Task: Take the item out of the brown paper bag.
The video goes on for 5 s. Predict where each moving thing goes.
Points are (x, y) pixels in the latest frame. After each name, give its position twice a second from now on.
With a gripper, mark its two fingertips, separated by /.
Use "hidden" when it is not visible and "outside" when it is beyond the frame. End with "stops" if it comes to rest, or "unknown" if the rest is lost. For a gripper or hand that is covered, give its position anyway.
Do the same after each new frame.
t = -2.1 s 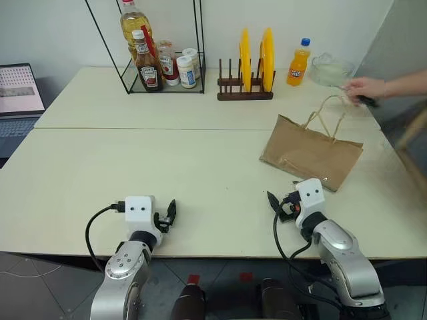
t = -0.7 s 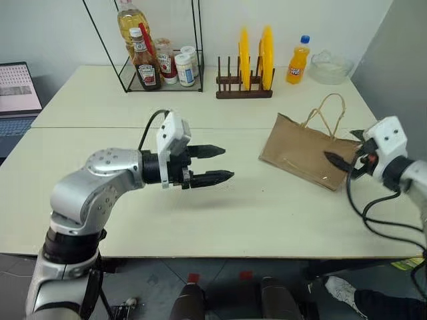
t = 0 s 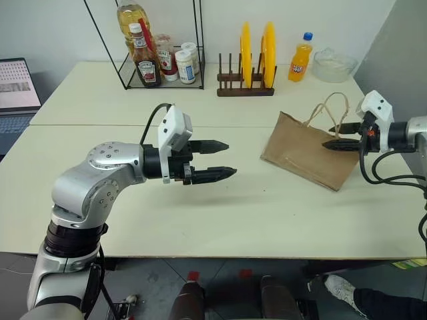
brown paper bag: (312, 151) (309, 150) (273, 145) (240, 139) (203, 145) (185, 150) (188, 151) (190, 151) (191, 150) (191, 152) (187, 166)
left gripper: (238, 171)/(230, 147) (234, 172)/(225, 149) (214, 174)/(200, 154) (196, 169)/(177, 153) (181, 168)/(158, 155) (168, 170)/(143, 158) (161, 167)/(136, 157) (162, 156)/(138, 144) (149, 128)/(131, 114) (168, 120)/(158, 101) (161, 152)/(162, 131)
right gripper: (322, 145)/(328, 131) (323, 146)/(328, 141) (283, 136)/(287, 132) (248, 126)/(251, 123) (212, 131)/(215, 128) (194, 137)/(197, 133) (198, 139)/(201, 131) (216, 152)/(219, 127) (240, 171)/(254, 147) (239, 171)/(260, 150) (244, 169)/(265, 149)

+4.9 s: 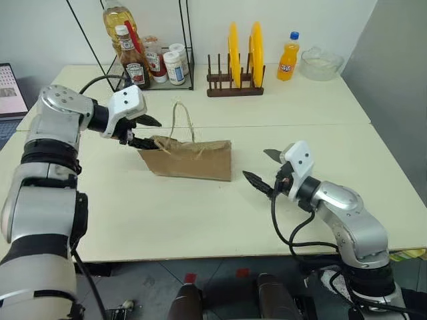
brown paper bag: (189, 159) (182, 195) (182, 195) (183, 192) (185, 190) (185, 185) (183, 181) (183, 179) (181, 180) (184, 174) (188, 167)
left gripper: (161, 145)/(162, 125) (162, 177)/(163, 153) (141, 239)/(153, 209) (160, 225)/(168, 205) (183, 195)/(185, 188) (192, 178)/(191, 176) (195, 176)/(194, 174) (195, 173)/(193, 171) (193, 173)/(191, 171) (191, 155)/(189, 153) (188, 132)/(186, 130)
right gripper: (242, 171)/(263, 151) (253, 160)/(273, 141) (256, 189)/(268, 163) (252, 213)/(255, 183) (248, 232)/(244, 199) (239, 249)/(230, 217) (204, 233)/(195, 211) (189, 227)/(185, 217) (189, 227)/(184, 217) (185, 225)/(182, 218) (183, 223)/(181, 219)

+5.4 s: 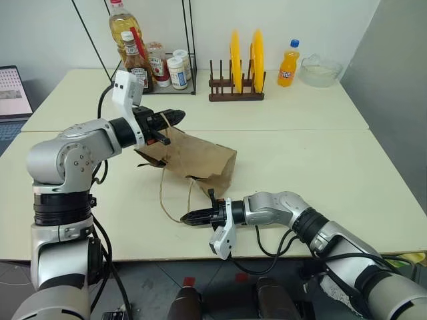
brown paper bag: (191, 161) (189, 163) (186, 163) (192, 159) (197, 157) (186, 159) (183, 156) (183, 155) (188, 155) (185, 167) (185, 175)
cola bottle with red label: hidden hidden (188, 168) (195, 164) (199, 160) (191, 165) (189, 167) hidden (191, 163) (187, 175) (189, 184)
left gripper: (185, 114)/(184, 112) (185, 102)/(184, 100) (182, 85)/(180, 83) (181, 112)/(182, 84) (181, 136)/(185, 92) (186, 89)/(185, 78) (187, 78)/(185, 76) (191, 79)/(189, 77) (193, 83)/(191, 81) stops
right gripper: (181, 221)/(180, 219) (180, 223)/(180, 221) (180, 225)/(179, 223) (198, 228)/(192, 210) (232, 213)/(230, 180) (209, 162)/(217, 124) (174, 151)/(177, 138) (138, 154)/(139, 147) (168, 158)/(173, 150) (197, 183)/(200, 163) (206, 194)/(206, 170)

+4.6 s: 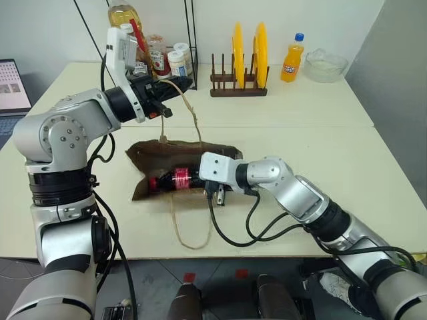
brown paper bag: (184, 170) (185, 176) (187, 180) (190, 176) (196, 169) (205, 164) (208, 162) (207, 161) (206, 161) (205, 159) (202, 157)
cola bottle with red label: (186, 179) (190, 185) (193, 190) (199, 182) (204, 166) (205, 149) (253, 101) (310, 137) (318, 148) stops
left gripper: (193, 81)/(191, 79) (196, 83)/(194, 81) (198, 84)/(196, 82) (198, 85)/(197, 83) (198, 88)/(196, 86) (195, 93)/(193, 91) (193, 95)/(192, 93) (195, 95)/(194, 93) (191, 101)/(189, 98) (188, 113)/(182, 108) (181, 121)/(167, 112)
right gripper: (202, 189)/(204, 166) (206, 195)/(206, 171) (209, 200)/(207, 176) (215, 192)/(212, 169) (221, 179)/(220, 155) (224, 170)/(227, 139) (260, 129)/(274, 101) (315, 153)/(326, 135) (311, 155)/(325, 129) (289, 149)/(307, 125) (281, 153)/(301, 131)

